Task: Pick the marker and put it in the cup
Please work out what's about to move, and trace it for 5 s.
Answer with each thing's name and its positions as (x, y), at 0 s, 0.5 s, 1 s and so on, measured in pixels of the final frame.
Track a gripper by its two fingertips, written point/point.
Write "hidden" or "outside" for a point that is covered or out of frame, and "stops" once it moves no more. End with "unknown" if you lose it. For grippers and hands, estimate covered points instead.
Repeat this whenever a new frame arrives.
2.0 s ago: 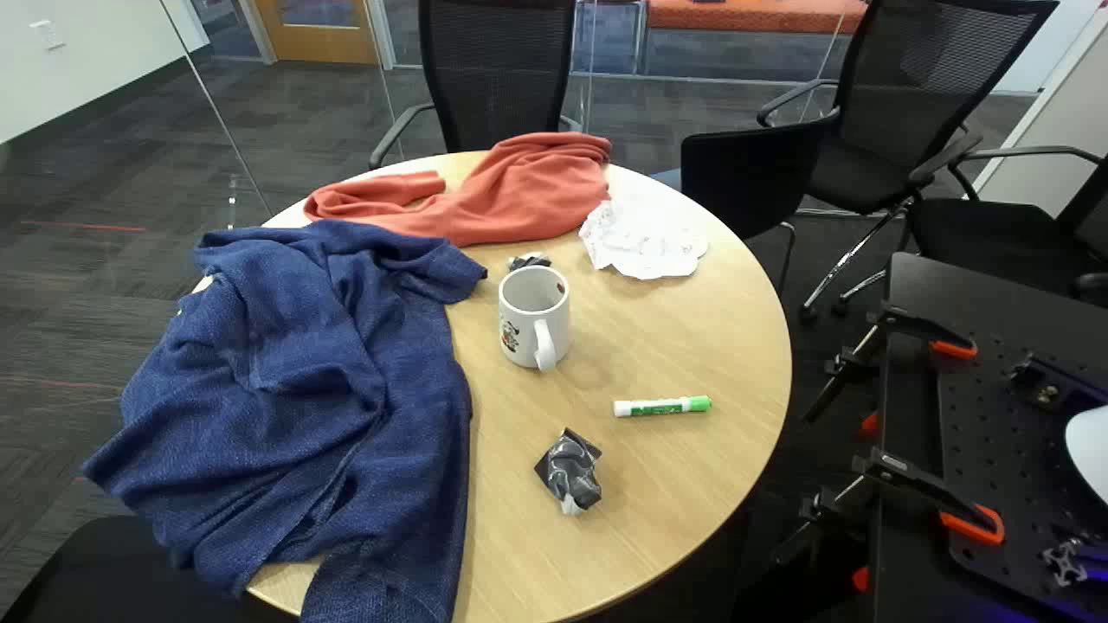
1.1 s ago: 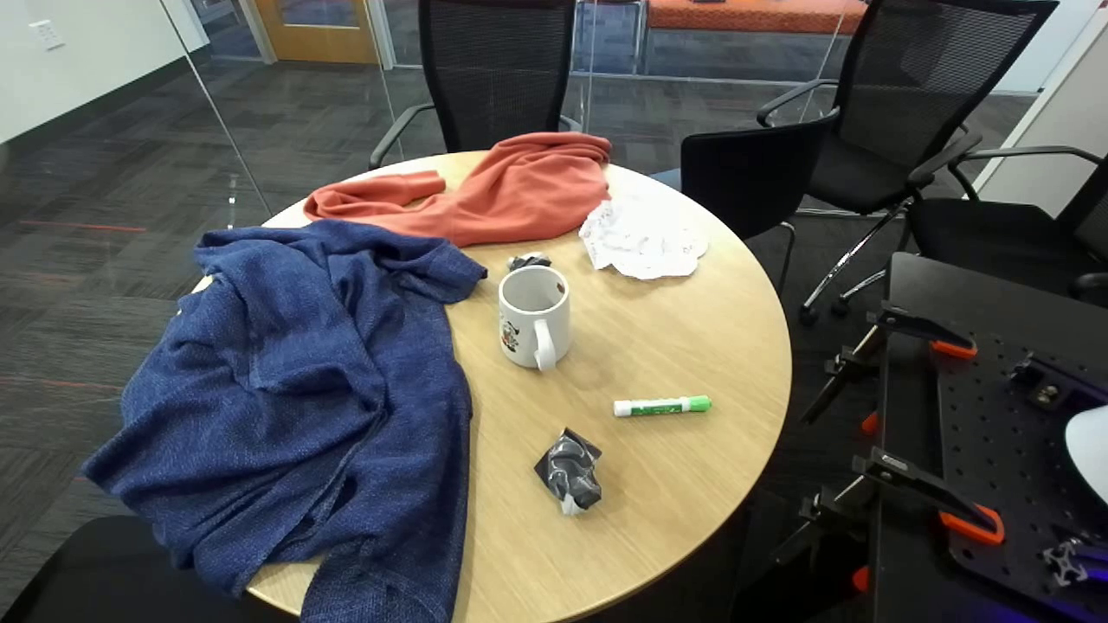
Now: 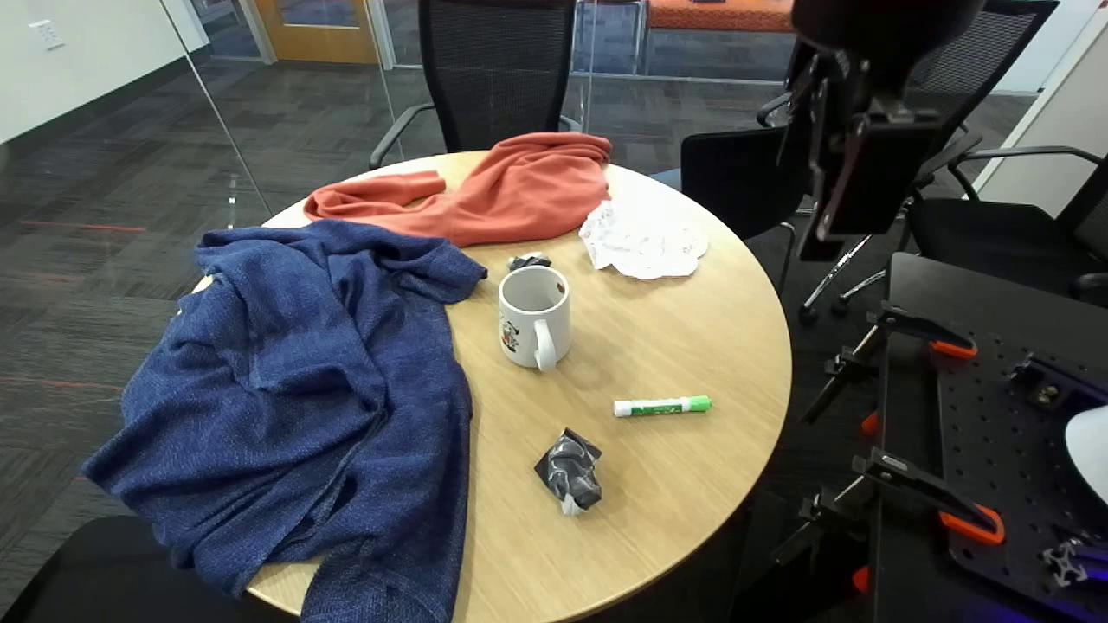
gripper: (787, 166)/(811, 251) (769, 236)/(791, 320) (766, 245)/(788, 327) (715, 307)/(730, 386) (692, 335)/(704, 406) (677, 367)/(687, 435) (667, 386)/(678, 454) (657, 384)/(664, 449) (650, 384)/(655, 444) (651, 405)/(653, 428) (646, 403)/(647, 416)

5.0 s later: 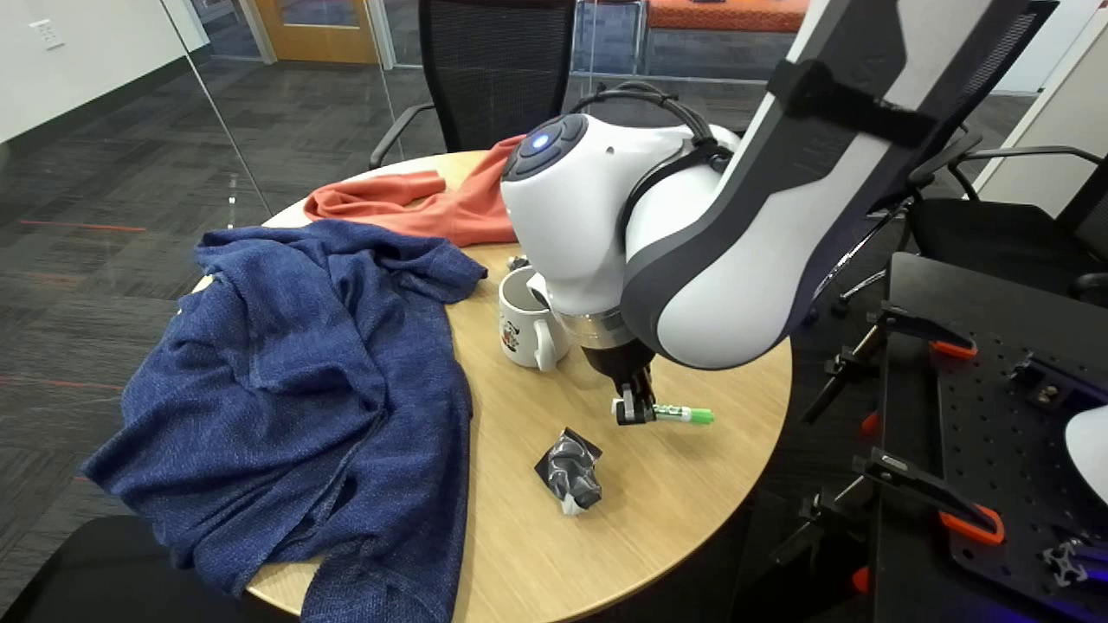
green and white marker: (663, 412) (641, 347) (613, 282) (581, 231) (561, 216) (547, 224) (527, 241) (521, 260) (521, 265) (525, 274) (530, 289)
gripper: (646, 403)/(647, 416) (626, 341)/(625, 354) (600, 264)/(596, 277) (566, 209)/(558, 221) (557, 195)/(548, 205) (540, 207)/(529, 216) (521, 227)/(510, 236) (518, 247)/(506, 255) (518, 252)/(506, 260) (521, 261)/(510, 270) (530, 276)/(520, 284)

